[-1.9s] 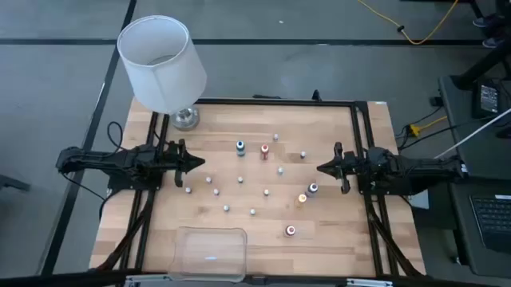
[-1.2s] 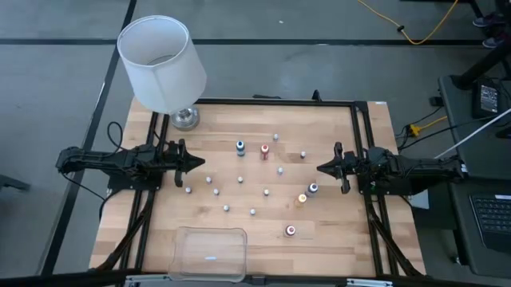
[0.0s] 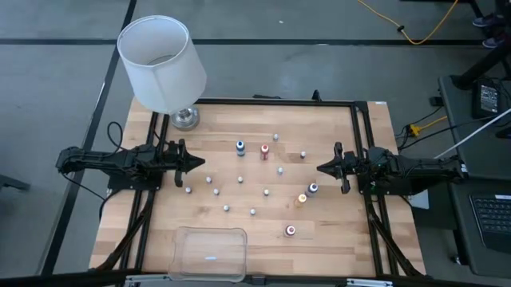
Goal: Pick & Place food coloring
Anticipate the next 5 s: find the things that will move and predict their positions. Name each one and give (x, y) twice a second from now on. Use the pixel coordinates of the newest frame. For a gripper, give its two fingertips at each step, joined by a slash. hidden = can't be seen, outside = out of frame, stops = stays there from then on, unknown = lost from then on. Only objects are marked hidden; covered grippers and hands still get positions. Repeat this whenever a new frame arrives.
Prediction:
robot's left gripper: (206, 162)/(206, 163) (206, 162)/(206, 163) (206, 162)/(206, 163) (206, 159)/(206, 159) (203, 150)/(203, 151) (215, 135)/(216, 136) (238, 126)/(238, 127) (242, 137)/(244, 144) (240, 141)/(243, 152) (240, 146)/(243, 157) (240, 143)/(243, 152)
robot's right gripper: (317, 169)/(317, 168) (317, 169)/(317, 168) (317, 169)/(317, 168) (317, 165)/(317, 164) (321, 158)/(321, 157) (331, 141)/(331, 140) (332, 136)/(333, 134) (327, 145)/(327, 143) stops

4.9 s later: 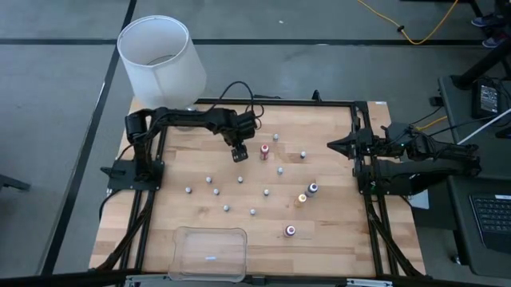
small white cap: (188, 190) (188, 190) (188, 190) hidden hidden hidden hidden hidden (197, 197) (206, 222) hidden
robot's left gripper: (240, 143)/(243, 152) (231, 142)/(235, 151) (197, 168)/(202, 177) (181, 185)/(187, 193) (185, 184)/(191, 193) (186, 187)/(192, 195) (187, 189)/(191, 193) (193, 192)/(195, 194) (201, 198)/(201, 201) (202, 235)/(203, 239) (200, 249)/(202, 252)

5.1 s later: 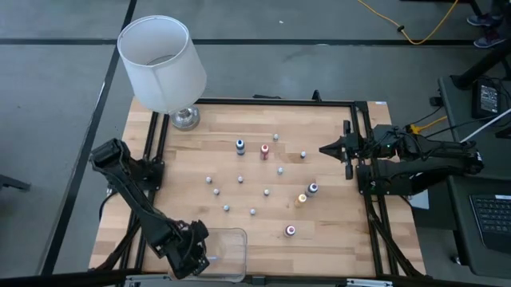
robot's left gripper: (200, 249)/(202, 253) (198, 250)/(200, 253) (199, 249)/(201, 252) (209, 251)/(210, 255) (220, 264)/(223, 267) (217, 263)/(220, 266) (214, 256)/(217, 259) (215, 256)/(218, 258) (214, 254)/(218, 257) (214, 256)/(220, 261) (212, 237)/(218, 243)

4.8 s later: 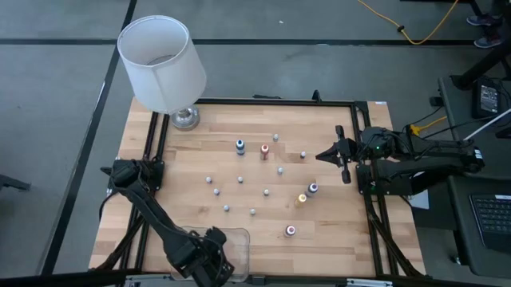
robot's left gripper: (215, 252)/(221, 258) (214, 219)/(220, 225) (208, 176)/(213, 182) (194, 173)/(199, 178) (204, 169)/(211, 178) (204, 172)/(211, 181) (208, 175)/(214, 182) (210, 182)/(211, 184) (218, 190)/(219, 193) (222, 211)/(223, 214) (226, 243)/(229, 246)

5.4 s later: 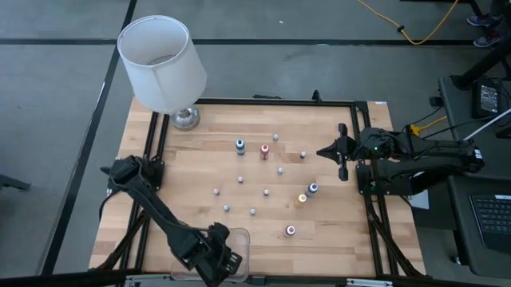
robot's left gripper: (226, 252)/(229, 254) (222, 246)/(225, 248) (220, 246)/(223, 247) (220, 249)/(223, 251) (221, 250)/(224, 252) (220, 250)/(226, 254) (221, 247)/(227, 252) (228, 223)/(235, 229) (206, 186)/(213, 192) (193, 181)/(199, 188) (194, 181)/(202, 191)

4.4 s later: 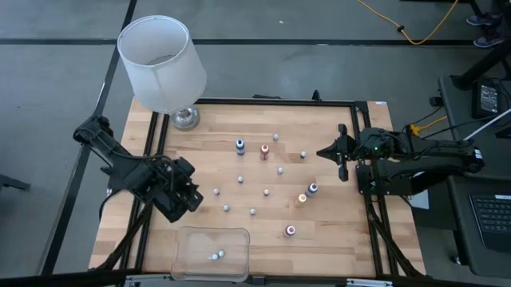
robot's left gripper: (193, 181)/(199, 187) (192, 181)/(200, 191) (208, 183)/(214, 192) (213, 184)/(219, 194) (215, 187)/(220, 196) (215, 190)/(217, 192) (223, 186)/(224, 189) (215, 201)/(215, 205) (210, 231)/(211, 234) (208, 249)/(210, 252) (209, 249)/(211, 252)

